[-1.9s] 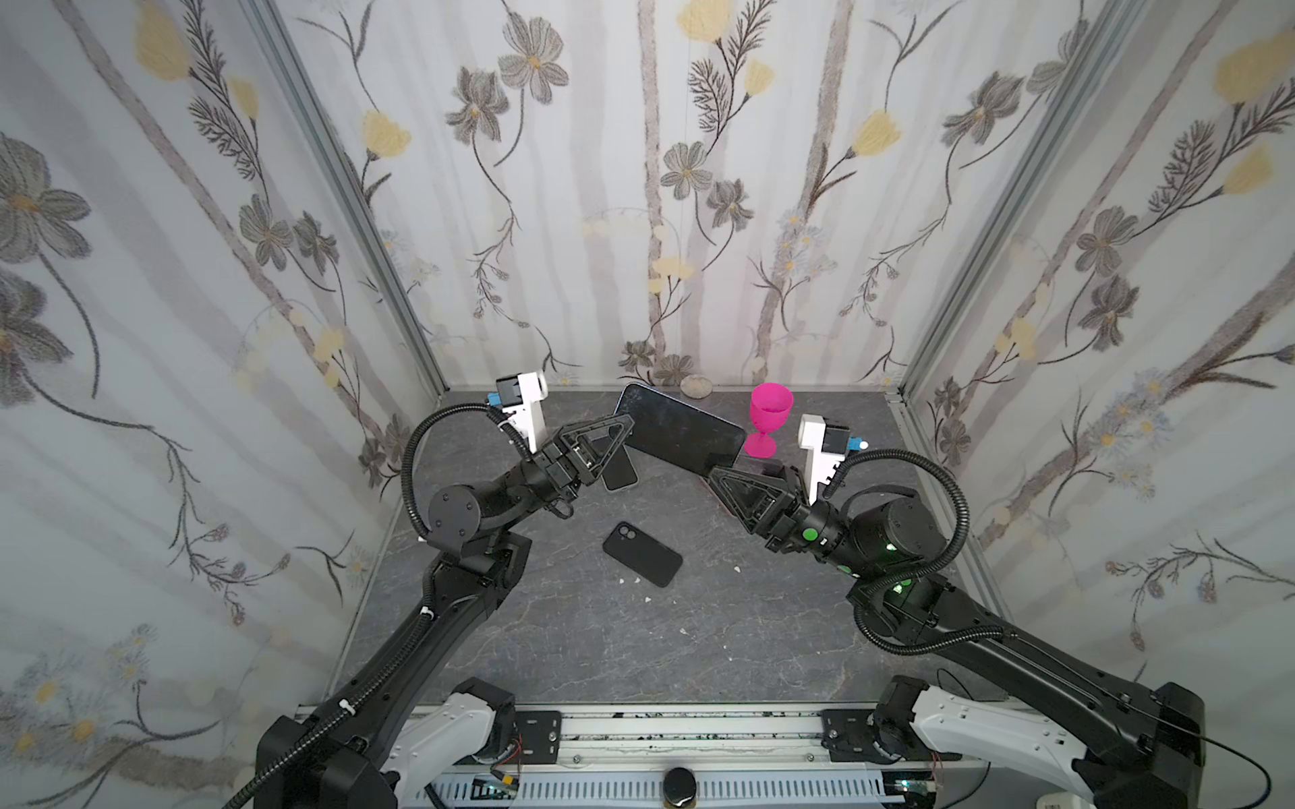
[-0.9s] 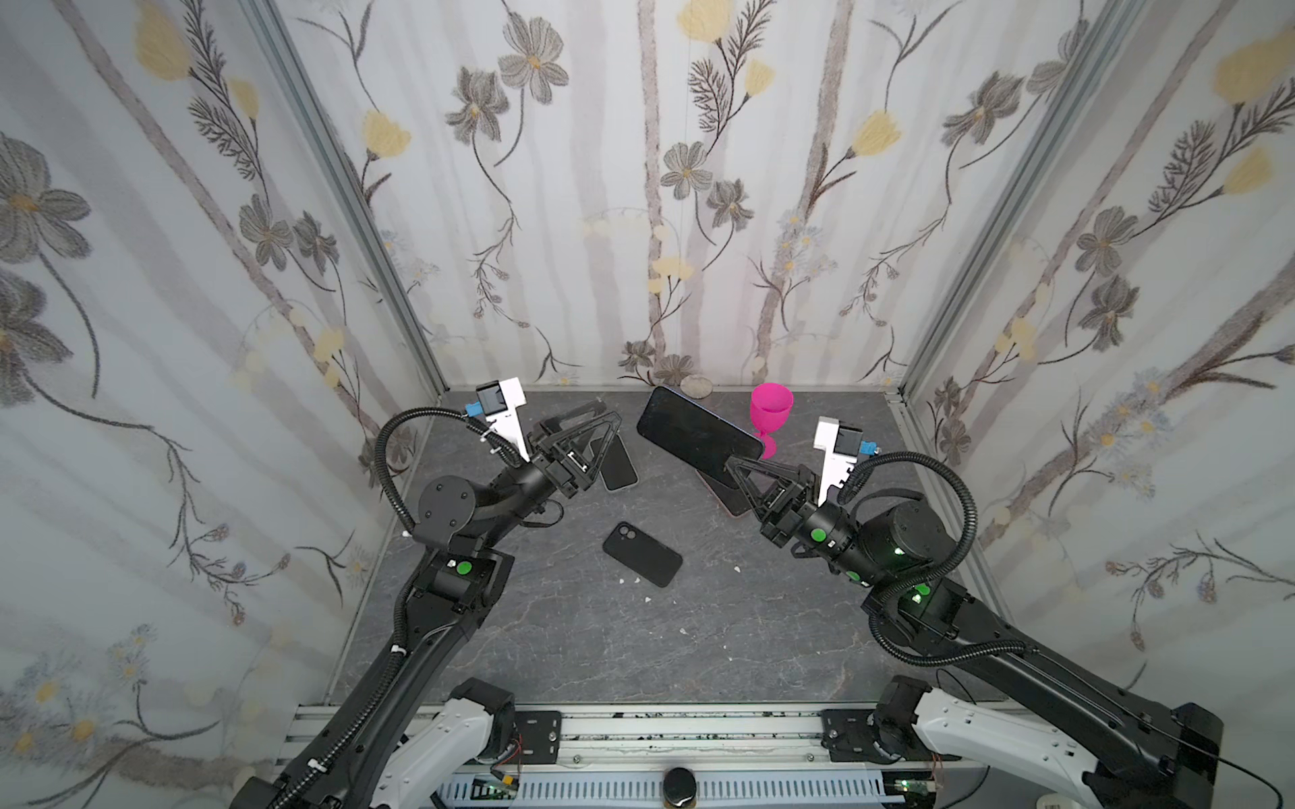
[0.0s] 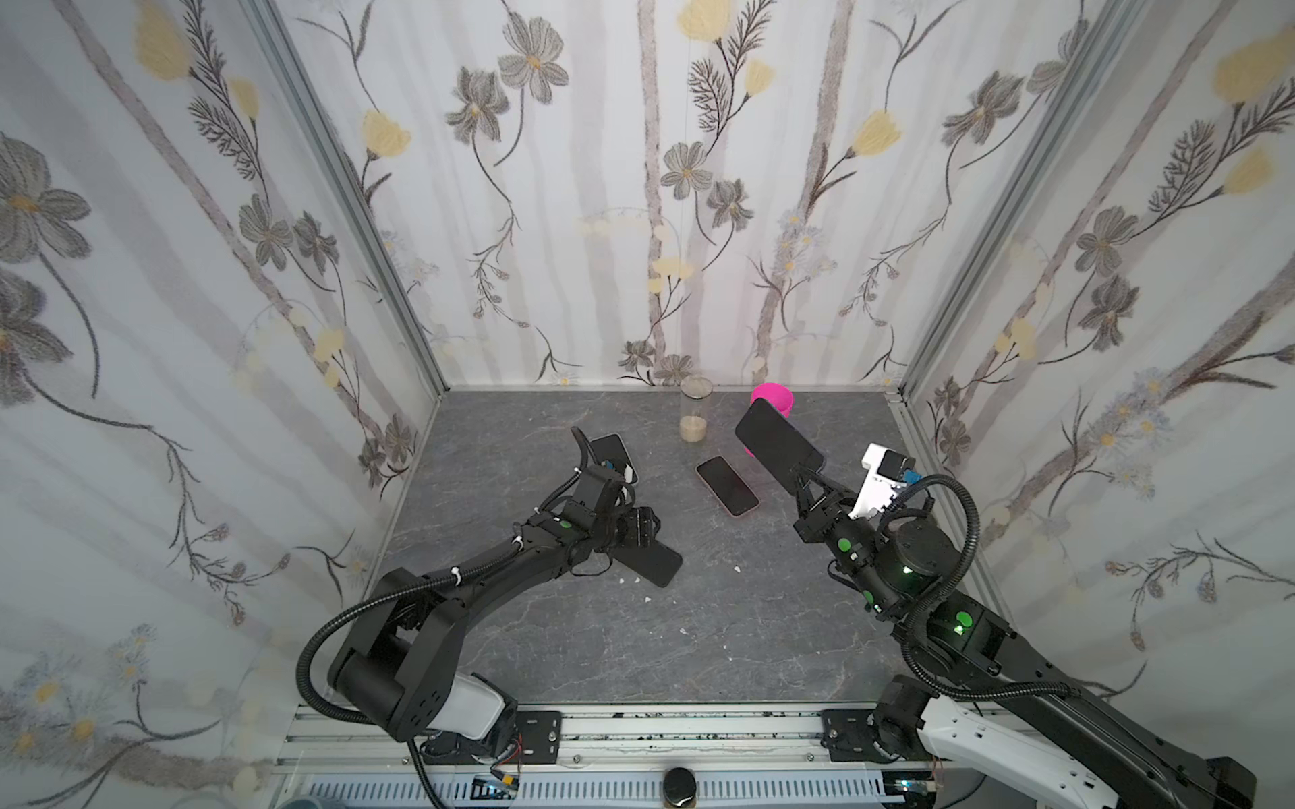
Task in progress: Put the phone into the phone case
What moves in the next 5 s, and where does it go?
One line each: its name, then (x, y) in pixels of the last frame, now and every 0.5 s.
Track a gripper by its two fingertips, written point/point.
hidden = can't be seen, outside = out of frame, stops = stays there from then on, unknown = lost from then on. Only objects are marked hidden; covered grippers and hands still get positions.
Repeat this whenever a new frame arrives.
black smartphone: (779, 445) (769, 451) (763, 453) (771, 453) (766, 444) (712, 483) (680, 518) (672, 533) (664, 540) (661, 546) (663, 552)
left gripper: (647, 530)/(654, 538) (666, 568)/(660, 580) (698, 564)/(690, 580) (714, 536)/(710, 552) (672, 487)/(668, 505) (617, 469)/(619, 488) (607, 474)/(613, 490) (622, 482)/(630, 493) (624, 488)/(632, 498) (631, 503)/(641, 516) (644, 531)/(662, 550)
right gripper: (803, 475)/(813, 473) (791, 479)/(801, 477) (785, 481)/(795, 479) (791, 481)/(801, 479) (781, 469)/(791, 467) (719, 493)/(728, 495) (685, 520)/(693, 526) (681, 533)/(690, 541) (679, 537)/(687, 547) (680, 543)/(688, 553) (684, 551)/(694, 560)

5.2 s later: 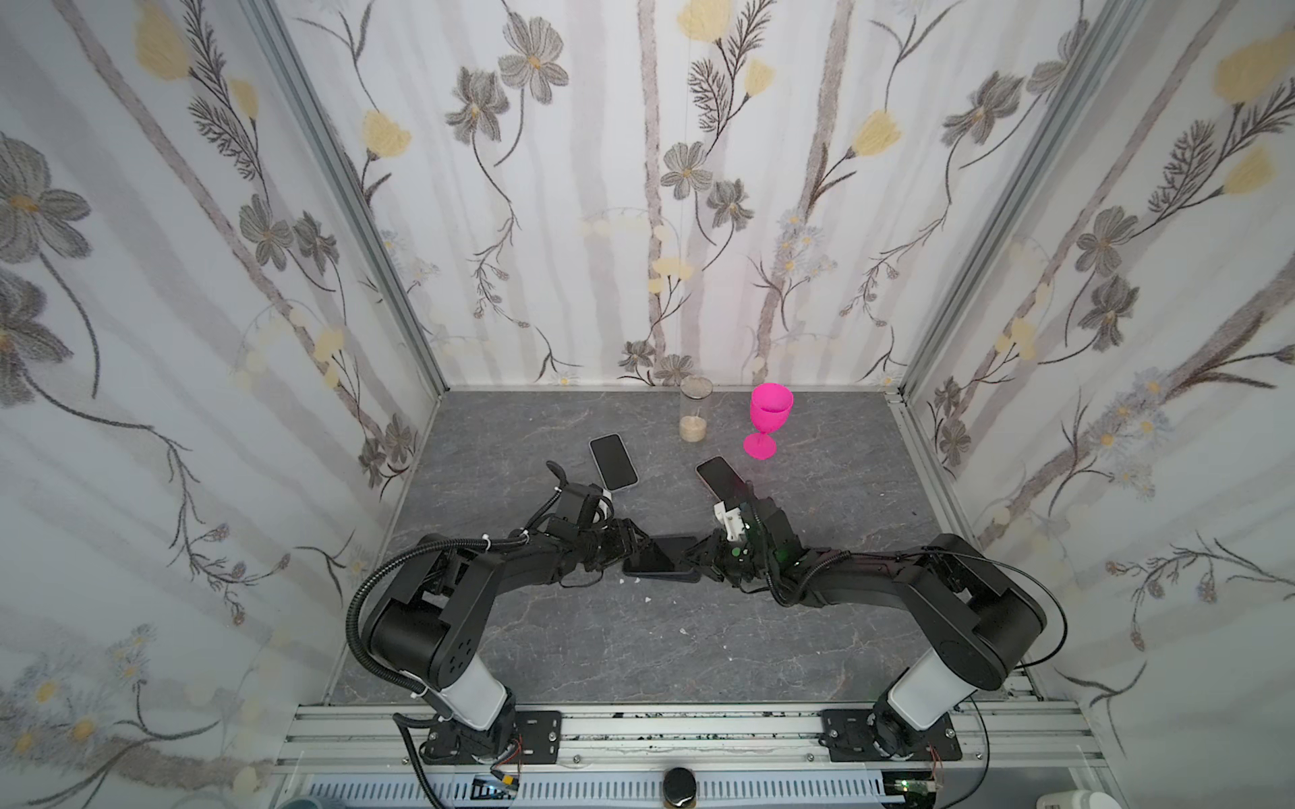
left gripper: (650, 542)/(670, 564) (641, 539)/(647, 557) (633, 540)/(637, 555) (627, 551)/(630, 566) (623, 559)/(624, 576) (625, 548)/(625, 565) (627, 545)/(627, 562) (626, 553)/(626, 571) stops

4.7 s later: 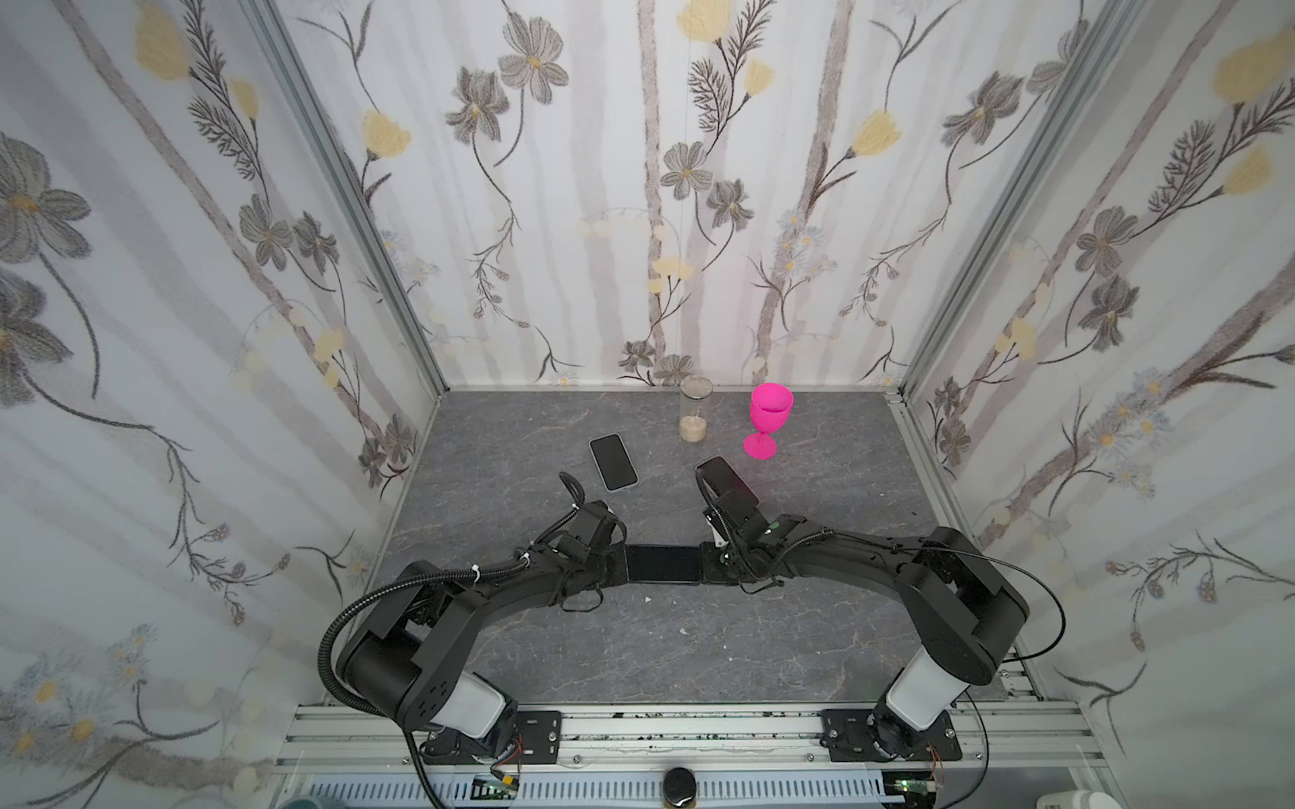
left gripper: (623, 562)/(623, 580) (625, 562)/(625, 580) (625, 562)/(625, 580) (622, 555)/(622, 572) (624, 543)/(624, 559) (627, 530)/(627, 544) (628, 540)/(628, 555) stops
right gripper: (702, 560)/(704, 578) (700, 561)/(702, 580) (692, 564)/(694, 582) (693, 566)/(695, 584) (700, 552)/(702, 569) (708, 530)/(710, 546) (703, 541)/(705, 558) (701, 554)/(703, 572) (699, 556)/(701, 574) (695, 552)/(697, 570) (689, 549)/(691, 567)

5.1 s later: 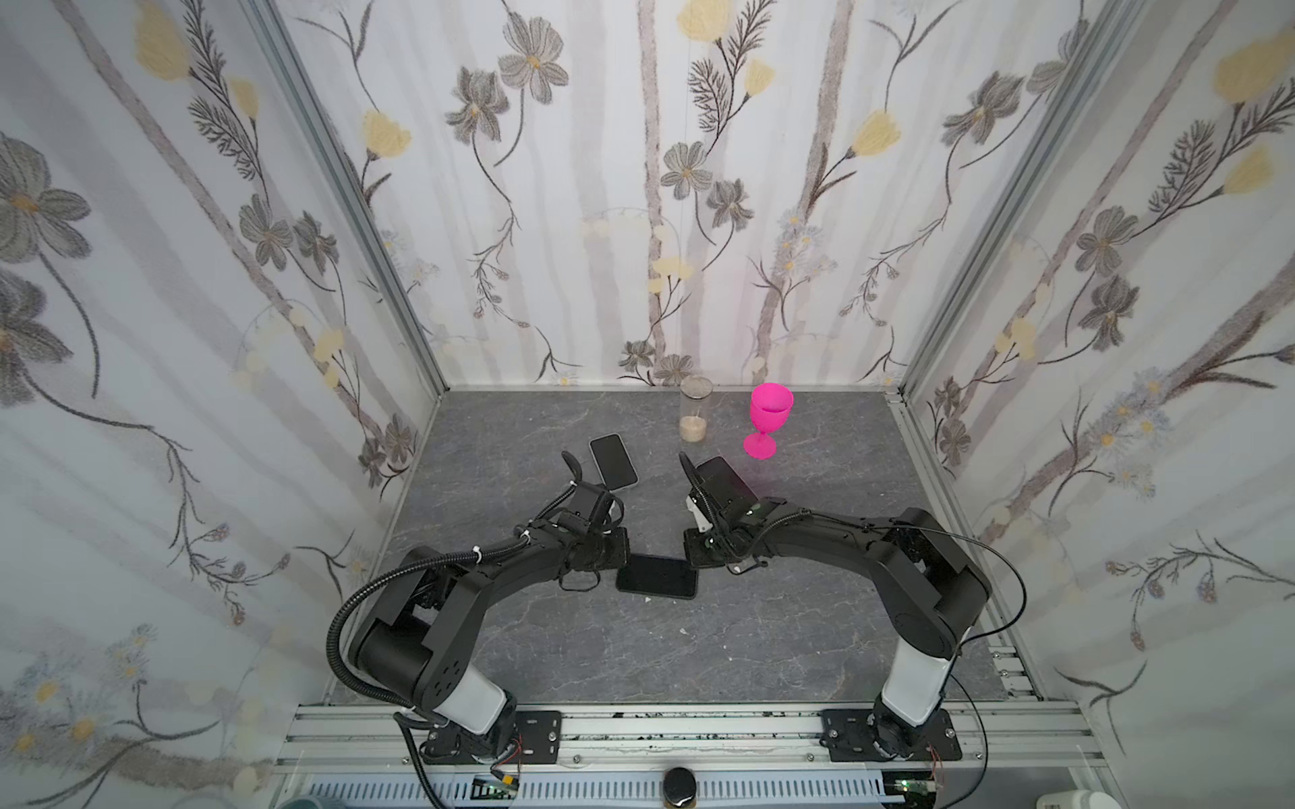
black smartphone: (658, 576) (658, 576) (658, 576) (658, 576) (658, 576) (658, 576) (658, 576) (659, 575) (667, 562) (675, 551) (676, 547)
black phone case: (658, 576) (658, 576) (658, 576) (658, 576) (658, 576) (658, 576) (658, 576) (659, 575) (667, 562) (675, 551) (676, 547)
left gripper: (625, 548)/(625, 564) (627, 545)/(627, 559) (625, 548)/(625, 562) (622, 536)/(621, 552) (619, 523)/(618, 542) (613, 514)/(612, 535) (594, 515)/(594, 542) (587, 520)/(587, 549) (587, 509)/(587, 540) (581, 487)/(587, 519) (535, 493)/(550, 500)
right gripper: (688, 548)/(690, 566) (686, 546)/(690, 565) (690, 555)/(695, 574) (682, 549)/(691, 571) (673, 543)/(687, 568) (664, 545)/(683, 572) (654, 582)/(676, 600) (648, 589)/(672, 603) (648, 559)/(667, 577) (644, 526)/(649, 552) (766, 521)/(784, 529)

